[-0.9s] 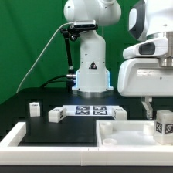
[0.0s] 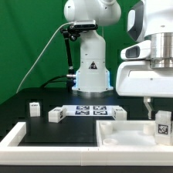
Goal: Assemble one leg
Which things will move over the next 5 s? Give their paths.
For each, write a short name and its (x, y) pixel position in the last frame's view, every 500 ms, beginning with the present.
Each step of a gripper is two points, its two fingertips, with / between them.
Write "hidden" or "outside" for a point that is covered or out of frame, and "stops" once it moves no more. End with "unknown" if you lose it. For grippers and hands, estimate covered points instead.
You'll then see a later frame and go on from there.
gripper: (157, 119)/(171, 120) (156, 118)/(167, 120) (155, 118)/(167, 121) (148, 117)/outside (149, 117)/outside (151, 118)/outside (159, 119)/outside (157, 118)/(171, 120) (160, 118)/(169, 121) (161, 117)/(168, 121) (153, 116)/outside

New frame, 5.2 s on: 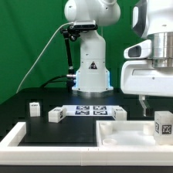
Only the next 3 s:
white table leg with marker tags: (164, 128) (164, 128) (164, 128) (164, 128) (159, 128) (157, 128) (156, 127)
white square tabletop: (135, 135) (135, 135) (135, 135) (135, 135) (132, 133) (131, 133) (130, 133)
gripper: (152, 116)/outside (151, 117)/outside (153, 118)/outside (158, 118)/(171, 119) (153, 117)/(167, 120) (145, 116)/(161, 120) (141, 115)/(166, 122)

